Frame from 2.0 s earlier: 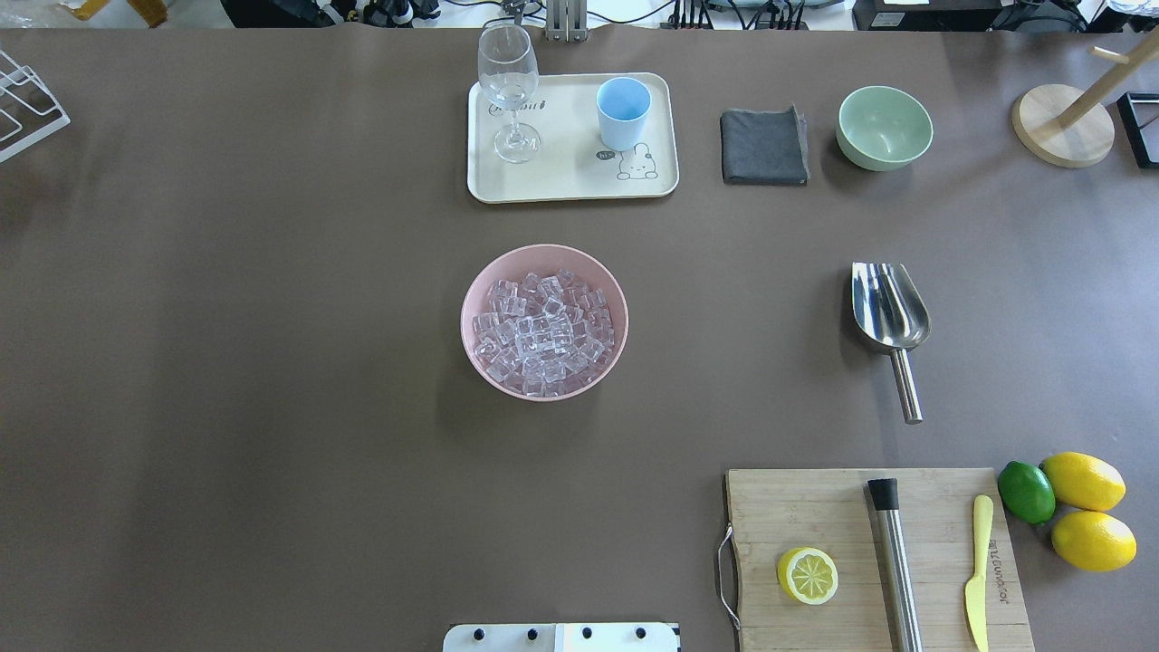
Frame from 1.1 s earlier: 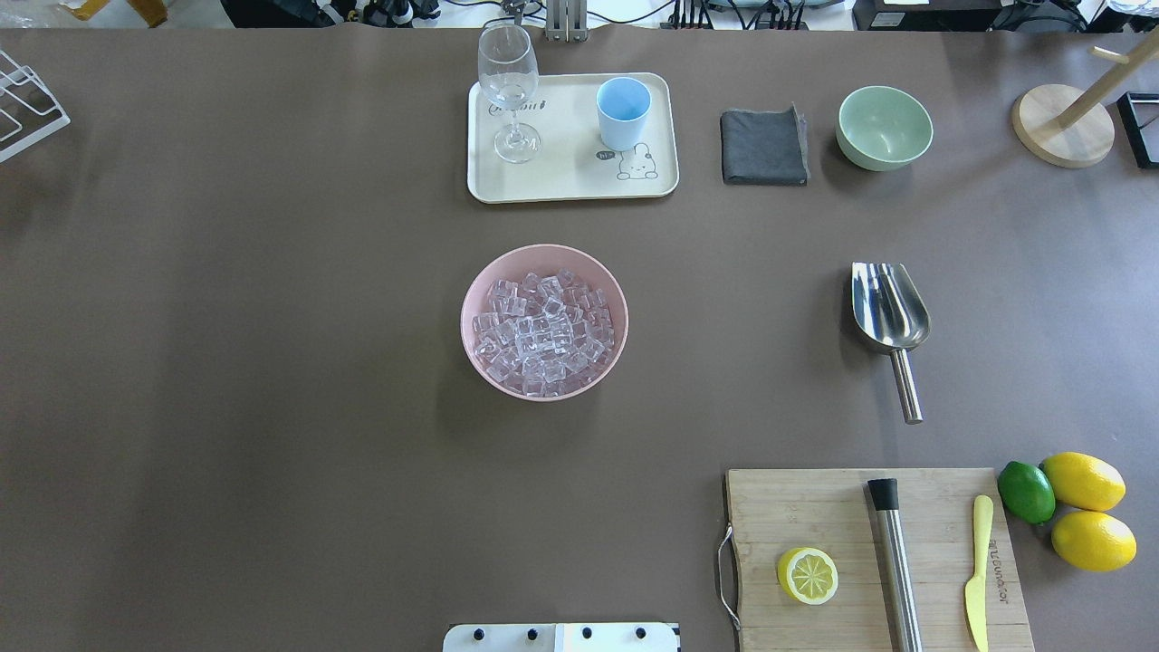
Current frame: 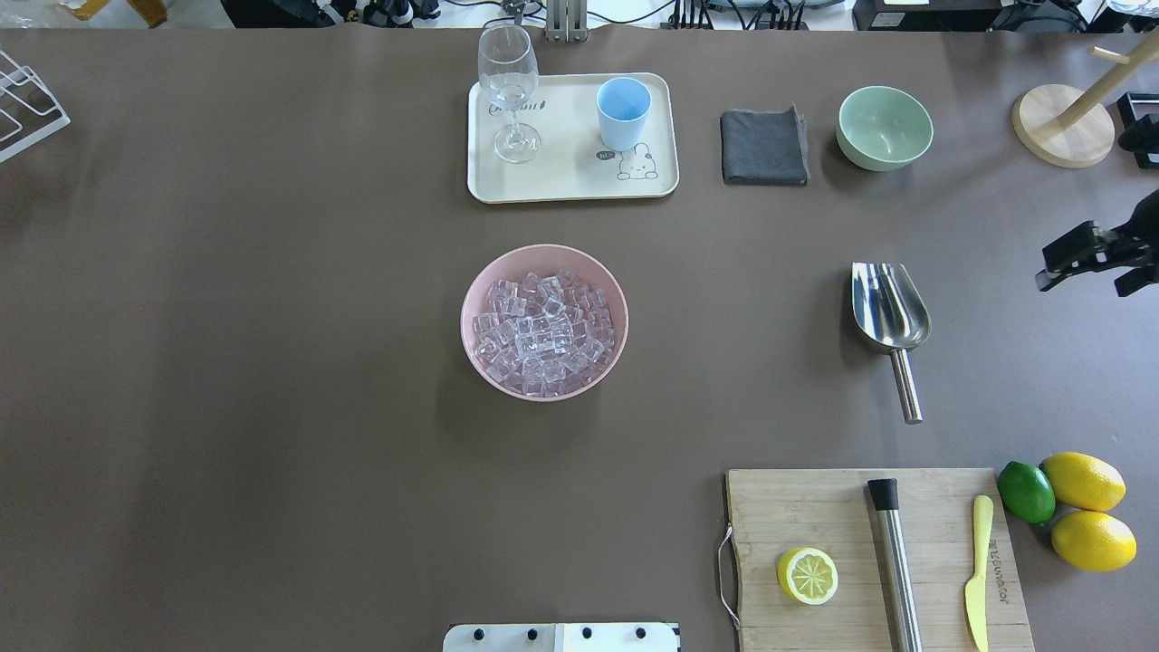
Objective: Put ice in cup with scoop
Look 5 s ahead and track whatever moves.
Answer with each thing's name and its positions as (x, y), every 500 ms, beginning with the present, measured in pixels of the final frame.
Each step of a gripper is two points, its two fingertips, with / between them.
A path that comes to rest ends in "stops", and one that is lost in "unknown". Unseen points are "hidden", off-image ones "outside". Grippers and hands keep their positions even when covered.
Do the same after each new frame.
metal ice scoop: (893, 326) (893, 326) (893, 326) (893, 326) (893, 326) (893, 326) (893, 324) (893, 321) (899, 286) (885, 258) (862, 260)
left gripper: outside outside outside outside (58, 211)/(20, 164) (183, 244)/(147, 198) (271, 274)/(239, 227) (358, 305)/(331, 255) (421, 343)/(401, 291) (452, 358)/(440, 300) (461, 362)/(454, 302)
right gripper: (1040, 286)/(1117, 292) (923, 344)/(999, 350) (889, 378)/(965, 381) (879, 390)/(954, 391) (871, 391)/(945, 393) (875, 395)/(935, 397) (885, 395)/(929, 394) (895, 395)/(923, 392) (915, 364)/(942, 358) (936, 342)/(958, 328) (934, 325)/(949, 307)

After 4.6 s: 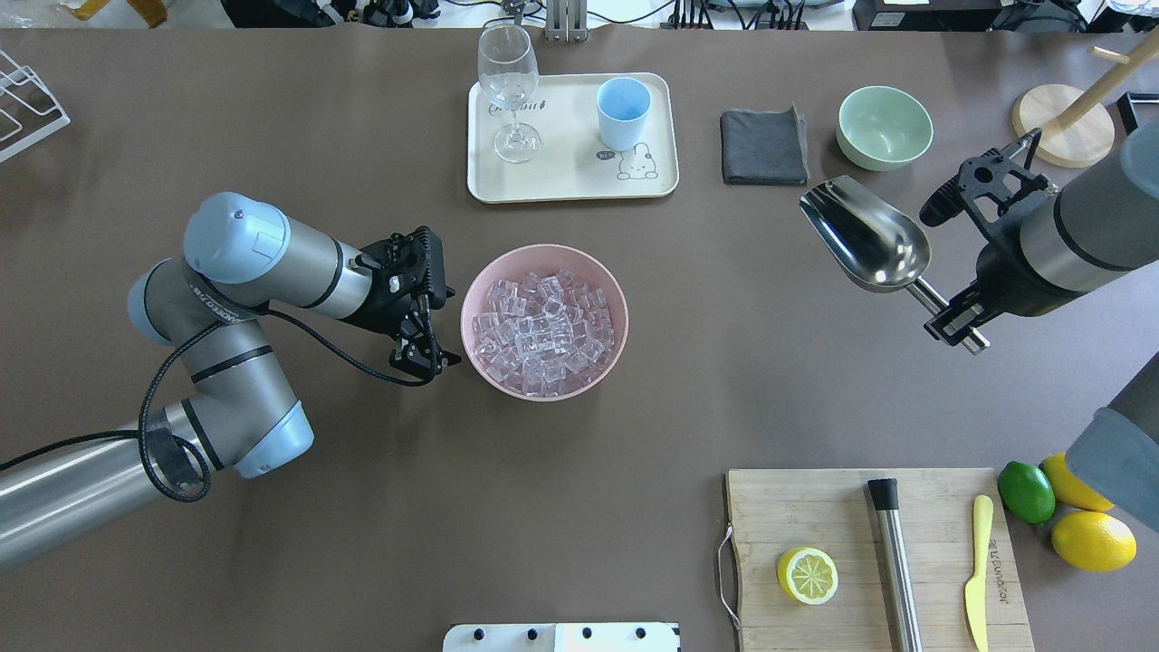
metal ice scoop: (880, 252) (856, 263) (832, 274) (806, 283) (766, 274) (725, 267) (685, 273) (658, 278) (637, 286) (619, 293) (602, 298)
left gripper: (458, 360)/(449, 301) (462, 362)/(455, 302) (467, 364)/(462, 303) (471, 366)/(467, 304) stops
right gripper: (942, 337)/(962, 321) (931, 321)/(944, 303) (921, 306)/(927, 284) (906, 290)/(906, 267) (856, 275)/(852, 252) (806, 263)/(801, 241) (765, 265)/(759, 244) (739, 271)/(732, 249) (717, 281)/(711, 260) (698, 290)/(693, 269) (678, 297)/(675, 275)

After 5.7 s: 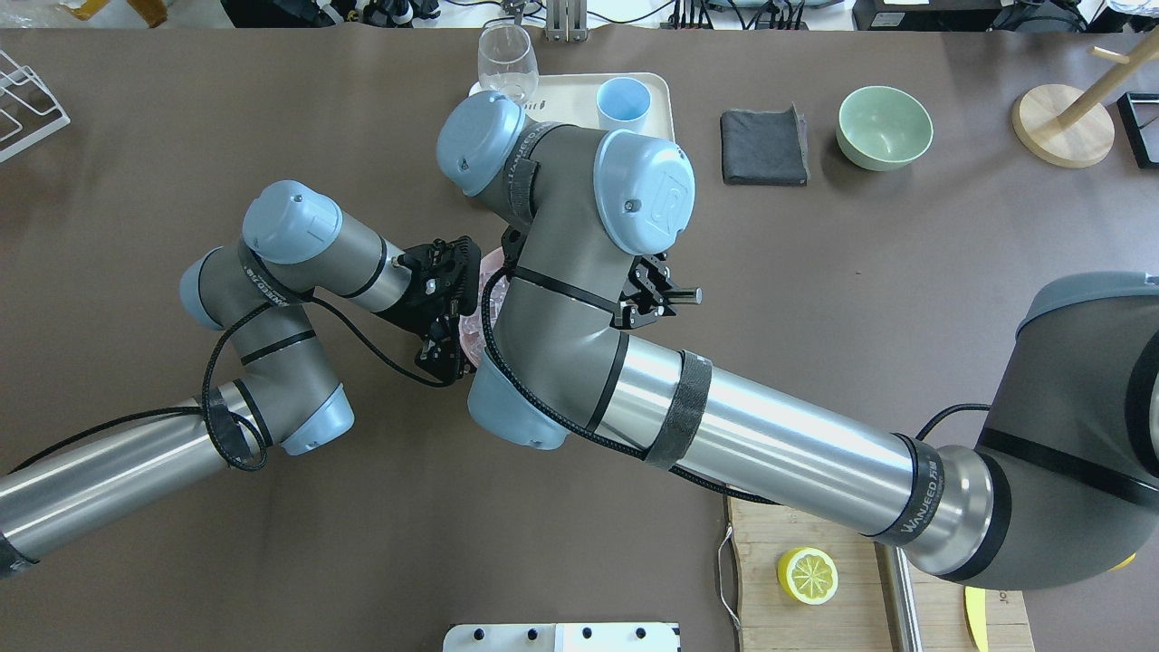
metal ice scoop: (579, 306) (566, 308) (558, 307) (560, 306) (565, 306) (568, 306) (579, 288) (594, 263) (604, 202) (655, 131) (674, 81)
pink bowl of ice: (541, 313) (540, 311) (540, 305) (540, 299) (540, 293) stops
portion of clear ice cubes: hidden hidden hidden hidden (516, 306) (517, 301) (530, 277) (548, 245) (584, 199) (645, 134) (661, 83)
left gripper: (474, 369)/(471, 301) (477, 369)/(471, 299) (479, 369)/(471, 298) (480, 369)/(471, 296) (480, 369)/(471, 295) (480, 369)/(471, 295) (472, 361)/(466, 290) (462, 349)/(459, 284) (387, 312)/(385, 248) (268, 258)/(255, 198) (112, 218)/(97, 162)
right gripper: (654, 310)/(652, 288) (639, 315)/(638, 293) (628, 319)/(629, 297) (629, 322)/(631, 300) (636, 324)/(639, 302) (640, 329)/(644, 308) (652, 320)/(659, 299) (668, 305)/(678, 283) (672, 272)/(688, 253) (711, 211)/(727, 196) (723, 157)/(741, 142)

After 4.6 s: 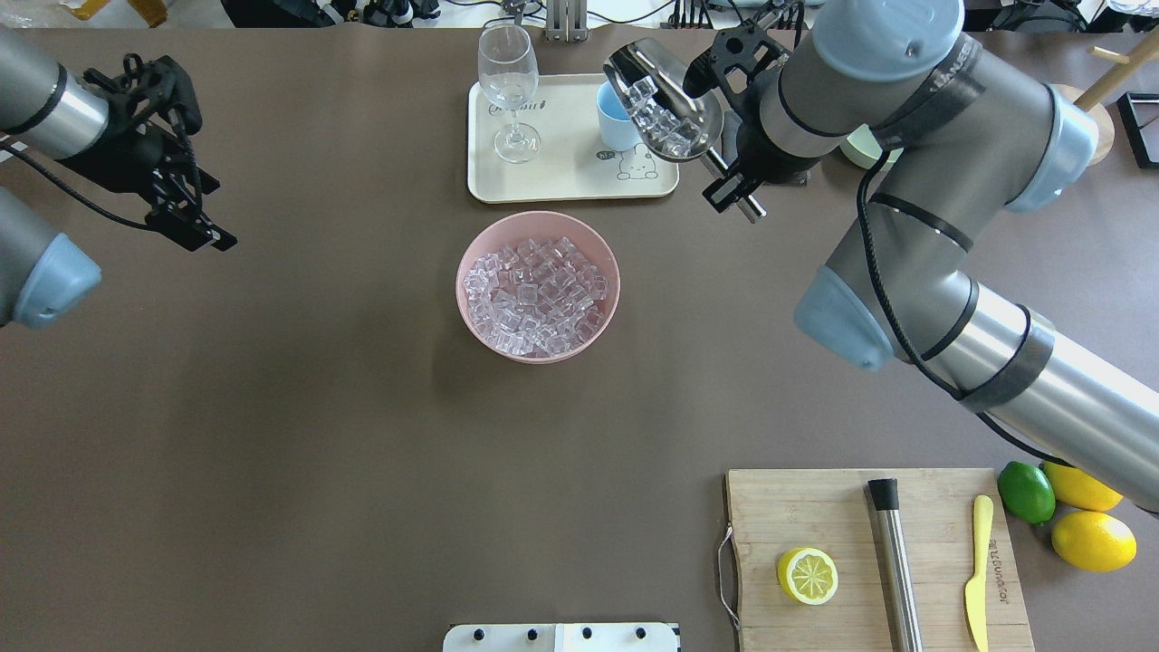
metal ice scoop: (672, 112) (675, 70) (675, 69) (674, 89) (672, 109) (666, 123) (663, 122) (668, 116) (682, 99) (719, 72) (807, 88)
portion of clear ice cubes: (663, 116) (660, 71) hidden hidden hidden (643, 122) (635, 116) (629, 108) (622, 103) stops
left gripper: (235, 243)/(219, 185) (67, 208)/(54, 153) outside outside outside outside outside outside outside outside outside
right gripper: (724, 194)/(741, 179) (723, 143)/(741, 129) (718, 136)/(737, 122) (712, 150)/(731, 135) (706, 163)/(724, 149) (702, 168)/(720, 153) (699, 163)/(718, 149) (705, 151)/(723, 137) (719, 129)/(737, 114) (759, 109)/(777, 95) (845, 144)/(866, 132)

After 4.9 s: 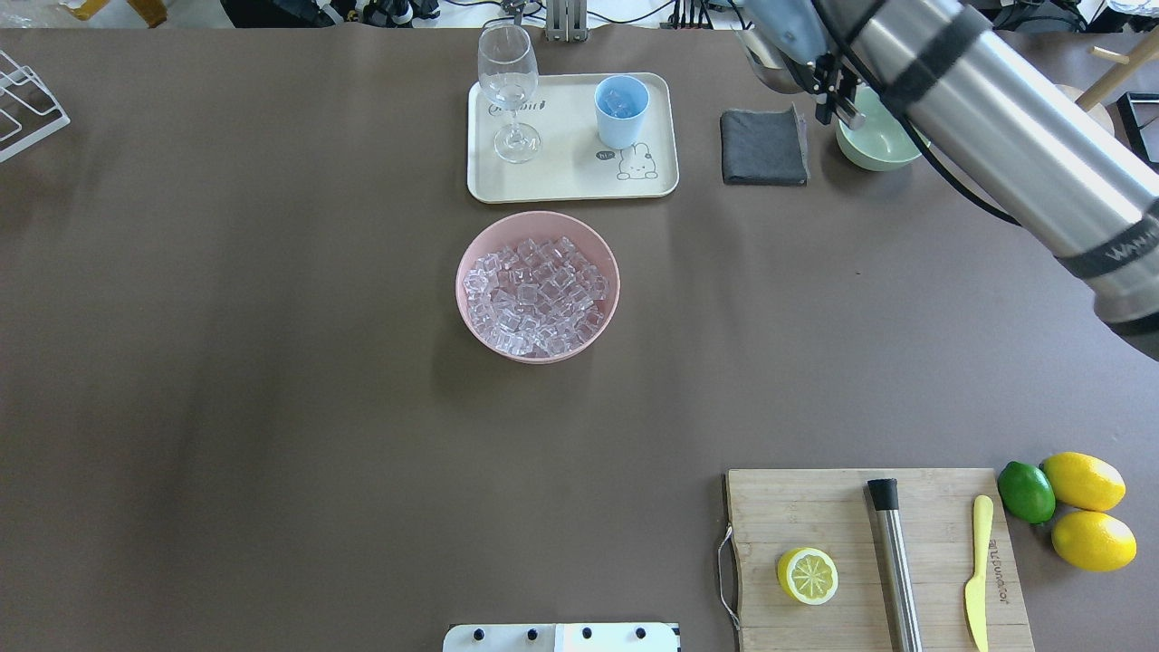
metal ice scoop: (790, 67) (875, 168) (890, 245) (879, 280) (865, 311) (860, 327) (862, 328) (867, 329) stops
right gripper: (829, 120)/(849, 107) (906, 239)/(928, 228) (909, 319)/(933, 311) (896, 353)/(920, 346) (882, 381)/(905, 375) (874, 395)/(906, 390) (871, 397)/(922, 391) (876, 358)/(952, 354) (945, 270)/(1031, 272) outside outside

